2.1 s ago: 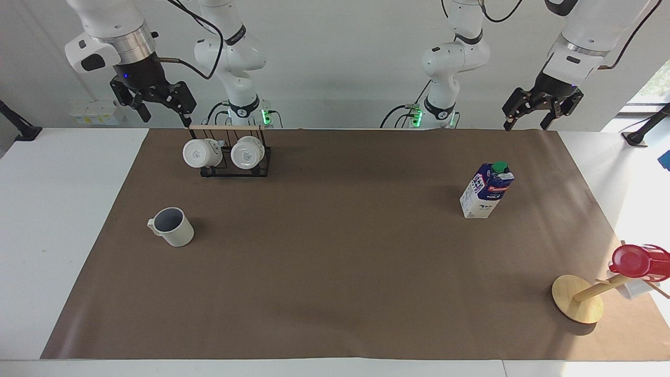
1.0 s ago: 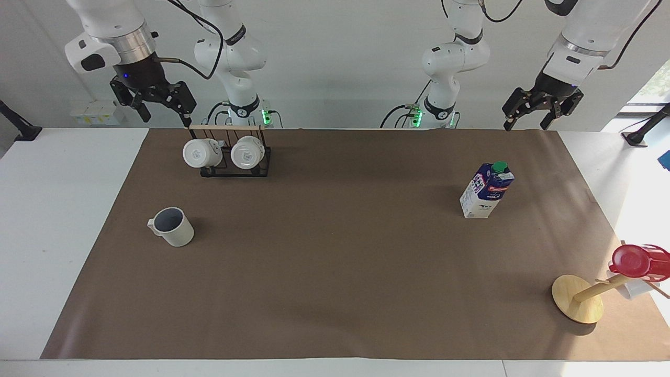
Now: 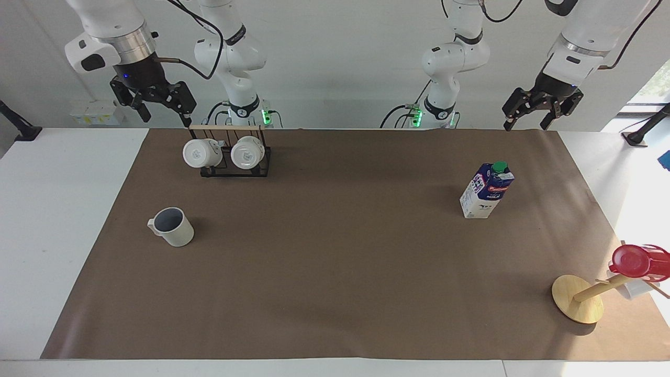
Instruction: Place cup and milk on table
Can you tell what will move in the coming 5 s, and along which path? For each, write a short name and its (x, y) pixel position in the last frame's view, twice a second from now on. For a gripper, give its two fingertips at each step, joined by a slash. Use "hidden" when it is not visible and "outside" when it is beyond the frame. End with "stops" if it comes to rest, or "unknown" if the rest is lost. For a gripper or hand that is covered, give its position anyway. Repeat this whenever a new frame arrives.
robot's left gripper: (509, 128)/(543, 127) (509, 128)/(543, 127) (509, 128)/(543, 127) (508, 128)/(542, 127) (509, 128)/(543, 127) (509, 128)/(543, 127) (505, 128)/(540, 129) (496, 139)/(530, 140) (492, 150)/(524, 150) (489, 158)/(521, 158) (486, 166)/(517, 166)
robot's right gripper: (149, 119)/(187, 124) (149, 119)/(187, 124) (149, 119)/(187, 124) (149, 119)/(187, 124) (149, 119)/(186, 124) (148, 119)/(186, 124) (148, 120)/(185, 125) (144, 146)/(182, 151) (152, 184)/(186, 189) (161, 211)/(192, 215) (164, 223)/(194, 226)

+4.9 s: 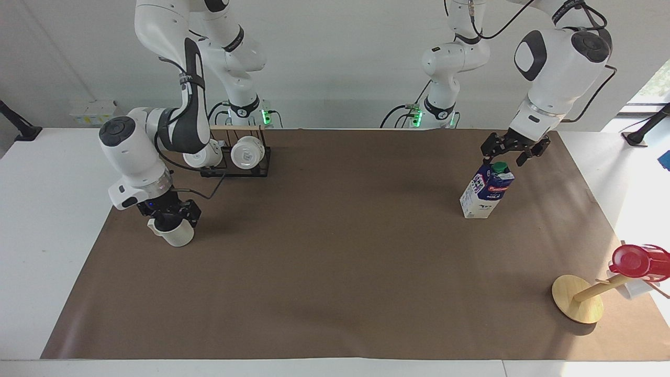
white mug with dark interior: (173, 227) (173, 227) (190, 226) (253, 215) (310, 199) (340, 195) (347, 195) stops
blue and white milk carton: (486, 191) (486, 191) (486, 191) (486, 191) (486, 191) (486, 191) (487, 191) (489, 190) (492, 185) (477, 182) (447, 178)
robot's left gripper: (487, 164)/(518, 164) (484, 173)/(513, 173) (483, 173)/(514, 174) (483, 177)/(514, 179) (483, 178)/(511, 180) (485, 180)/(507, 181) (487, 180)/(504, 182) (489, 179)/(505, 180) (493, 173)/(510, 174) (479, 168)/(496, 167) (448, 164)/(465, 163)
robot's right gripper: (164, 222)/(193, 225) (177, 225)/(194, 227) (200, 222)/(201, 222) (275, 208)/(276, 208) (334, 190)/(335, 191) (358, 197)/(360, 197) (361, 194)/(362, 194) (363, 193)/(364, 193) (359, 193)/(368, 195) (351, 185)/(380, 190) (307, 165)/(339, 173)

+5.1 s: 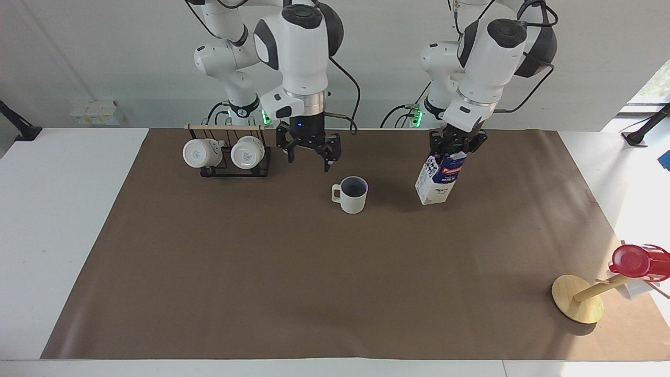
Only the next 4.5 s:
blue and white milk carton: (440, 177) (416, 173) (403, 182) stops
robot's left gripper: (440, 163)/(457, 161) (412, 158)/(429, 158) (401, 171)/(416, 170) (401, 173)/(416, 172) (399, 176)/(416, 175) (395, 172)/(424, 170) (416, 156)/(448, 156) (468, 142)/(502, 143) (487, 135)/(523, 136) (486, 135)/(521, 136)
robot's right gripper: (293, 162)/(326, 170) (216, 139)/(251, 148) (172, 136)/(209, 143) (157, 129)/(194, 135) (161, 125)/(198, 129) stops

